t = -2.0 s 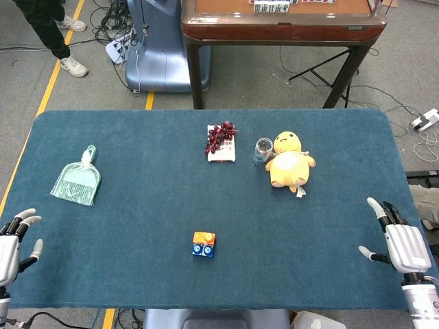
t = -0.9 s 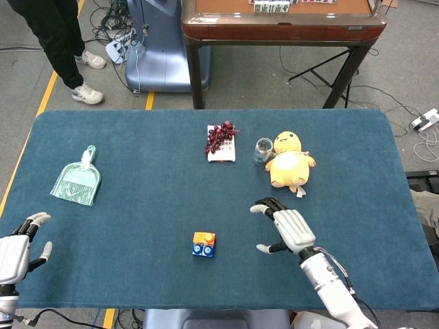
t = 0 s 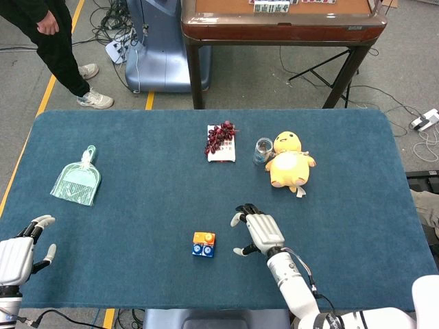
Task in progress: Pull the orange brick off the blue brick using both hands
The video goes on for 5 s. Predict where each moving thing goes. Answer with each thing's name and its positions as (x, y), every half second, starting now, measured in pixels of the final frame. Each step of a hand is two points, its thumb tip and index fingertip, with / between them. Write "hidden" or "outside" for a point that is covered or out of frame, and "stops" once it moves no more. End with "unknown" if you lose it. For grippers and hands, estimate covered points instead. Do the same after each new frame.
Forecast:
orange brick: (204, 238) (204, 238) (204, 238) (204, 238) (204, 237) (206, 234) (206, 234) (206, 237) (204, 234) (203, 234) (208, 226)
blue brick: (204, 247) (204, 247) (204, 247) (204, 247) (204, 247) (207, 247) (207, 246) (208, 247) (208, 246) (207, 245) (211, 237)
left robot hand: (54, 245)/(54, 219) (55, 247)/(56, 221) (56, 247)/(57, 221) (57, 247)/(58, 221) (58, 248)/(59, 223) (59, 249)/(60, 223) (60, 249)/(61, 224) (60, 249)/(61, 224) (60, 250)/(61, 224) (61, 249)/(62, 224) (67, 245)/(67, 218)
right robot hand: (234, 249)/(232, 225) (229, 246)/(228, 223) (224, 245)/(222, 225) (216, 247)/(211, 213) (212, 245)/(208, 210) (213, 241)/(210, 206) (213, 240)/(211, 208) (211, 242)/(209, 221) (210, 238)/(209, 224) (209, 239)/(209, 225) (213, 231)/(213, 217)

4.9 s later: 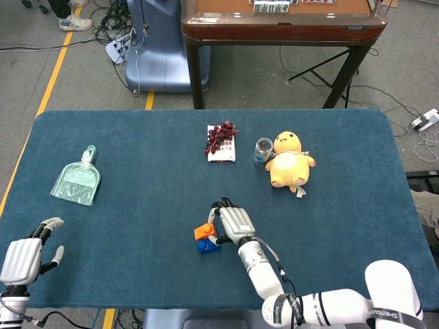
orange brick: (204, 231) (220, 204) (234, 178) (222, 173) (211, 175) (201, 180) (196, 182) (195, 183) (195, 185) (199, 184) (235, 193)
blue brick: (208, 243) (222, 215) (234, 190) (222, 184) (211, 188) (202, 191) (198, 194) (198, 196) (198, 199) (198, 203) (193, 212)
left robot hand: (62, 247)/(63, 221) (88, 240)/(85, 205) (130, 230)/(129, 189) (167, 228)/(169, 190) (180, 219)/(177, 175) (186, 212)/(180, 172) (193, 212)/(187, 173) (192, 208)/(185, 181) (194, 210)/(185, 184) (193, 215)/(185, 188) (187, 223)/(185, 191)
right robot hand: (210, 236)/(210, 222) (226, 211)/(228, 196) (240, 186)/(244, 171) (229, 182)/(232, 165) (217, 184)/(220, 168) (207, 188)/(209, 171) (202, 189)/(204, 173) (201, 191)/(203, 175) (201, 192)/(203, 176) (205, 191)/(206, 175) (239, 199)/(242, 185)

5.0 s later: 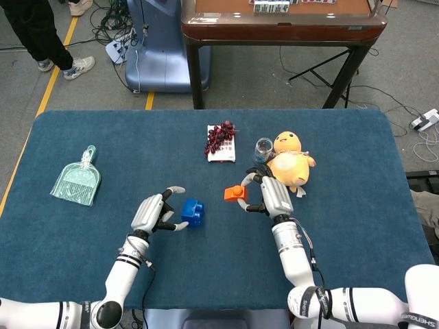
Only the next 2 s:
orange brick: (235, 193) (214, 201) (209, 200) stops
blue brick: (193, 212) (216, 247) (215, 235) stops
left robot hand: (187, 223)/(185, 191) (164, 220)/(156, 173) (97, 224)/(92, 177) (38, 242)/(32, 195) (34, 251)/(27, 206)
right robot hand: (239, 199)/(242, 185) (258, 202)/(264, 165) (305, 210)/(310, 177) (347, 222)/(352, 192) (358, 228)/(366, 199)

